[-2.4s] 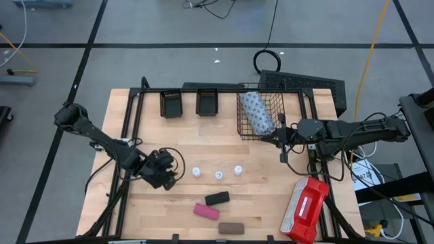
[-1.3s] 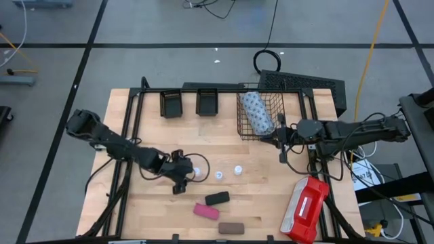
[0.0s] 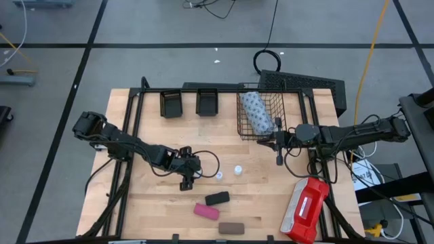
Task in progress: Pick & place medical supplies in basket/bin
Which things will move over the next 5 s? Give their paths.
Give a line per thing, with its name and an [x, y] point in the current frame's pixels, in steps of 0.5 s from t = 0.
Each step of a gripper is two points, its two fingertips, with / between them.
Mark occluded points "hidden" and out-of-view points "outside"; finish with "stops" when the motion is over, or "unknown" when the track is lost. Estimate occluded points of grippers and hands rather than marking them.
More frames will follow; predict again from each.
small white bottle: [197, 173] [197, 173] [195, 158] hidden hidden hidden hidden hidden hidden hidden hidden
robot's left gripper: [197, 165]/[198, 178] [197, 167]/[198, 176] [200, 159]/[201, 165] [182, 118]/[186, 122] [164, 90]/[169, 93] [167, 88]/[172, 89] [170, 91]/[175, 92] [170, 95]/[175, 96] [169, 95]/[177, 97] [164, 85]/[174, 87] [166, 83]/[175, 85]

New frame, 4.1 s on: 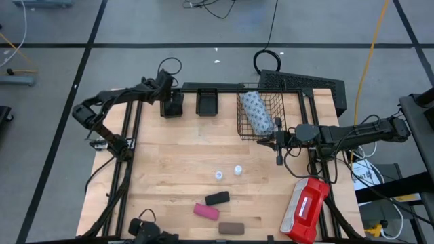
small white bottle: [238, 170] [238, 170] [238, 170] [238, 170] [238, 170] [238, 170] [237, 167] [236, 154] stops
robot's left gripper: [168, 94]/[177, 96] [164, 83]/[174, 86] [166, 83]/[176, 86] [170, 86]/[179, 89] [171, 87]/[180, 90] [171, 87]/[180, 90] [171, 87]/[180, 90] [188, 107]/[194, 114] [214, 130]/[216, 142] [233, 146]/[233, 158] [234, 142]/[235, 154]
robot's right gripper: [257, 142]/[257, 142] [257, 142]/[257, 142] [250, 155]/[249, 152] [245, 175]/[243, 163] [240, 177]/[239, 166] [237, 177]/[235, 167] [234, 172]/[233, 166] [232, 158]/[232, 152] stops

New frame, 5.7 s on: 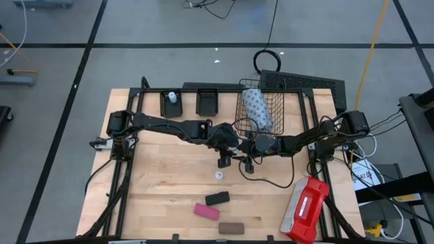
small white bottle: [234, 152] [234, 151] [224, 140] [214, 128] hidden hidden hidden hidden hidden hidden [169, 102]
robot's left gripper: [235, 147]/[236, 154] [235, 145]/[235, 155] [235, 147]/[236, 152] [221, 125]/[222, 131] [185, 104]/[189, 108] [166, 97]/[171, 98] [163, 101]/[168, 102] [166, 103]/[171, 103] [165, 102]/[171, 103] [164, 102]/[172, 103] [168, 100]/[177, 101]
robot's right gripper: [231, 157]/[231, 151] [231, 157]/[231, 151] [231, 158]/[231, 151] [231, 158]/[231, 150] [238, 160]/[237, 152] [244, 157]/[243, 149] stops

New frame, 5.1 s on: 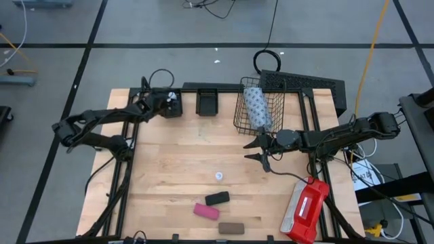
robot's left gripper: [167, 98]/[177, 99] [166, 91]/[175, 94] [176, 99]/[182, 104] [182, 107]/[188, 113] [188, 112]/[193, 119] [198, 121]/[202, 129] [202, 138]/[204, 150] stops
robot's right gripper: [244, 156]/[243, 148] [244, 156]/[243, 149] [244, 156]/[243, 149] [244, 156]/[243, 149] [244, 156]/[243, 149] [242, 161]/[241, 154] [239, 172]/[239, 165] [234, 177]/[233, 168] [227, 183]/[226, 171] [223, 183]/[222, 171] [219, 185]/[218, 173]

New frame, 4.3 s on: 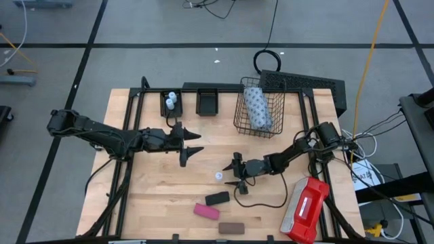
robot's left gripper: [202, 136]/[204, 148] [202, 136]/[204, 147] [202, 137]/[204, 148] [202, 136]/[204, 147] [205, 143]/[206, 153] [215, 158]/[215, 170] [217, 162]/[217, 174] stops
robot's right gripper: [224, 183]/[222, 171] [221, 184]/[220, 172] [219, 184]/[218, 173] [218, 180]/[218, 174] [218, 177]/[218, 171] stops

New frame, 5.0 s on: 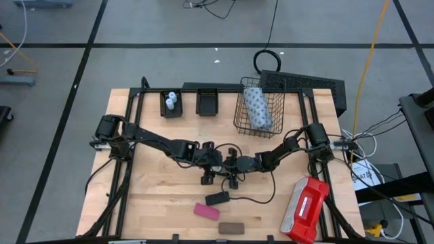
small white bottle: [218, 169] [217, 169] [217, 169] [217, 169] [215, 165] [202, 148] [183, 123] [167, 103] stops
robot's left gripper: [219, 161]/[219, 173] [219, 161]/[219, 173] [218, 161]/[218, 172] [218, 163]/[218, 171] [219, 159]/[220, 165] [204, 141]/[205, 148] [182, 113]/[185, 118] [163, 104]/[168, 107] [163, 105]/[168, 107] [166, 107]/[171, 109] [167, 108]/[172, 110]

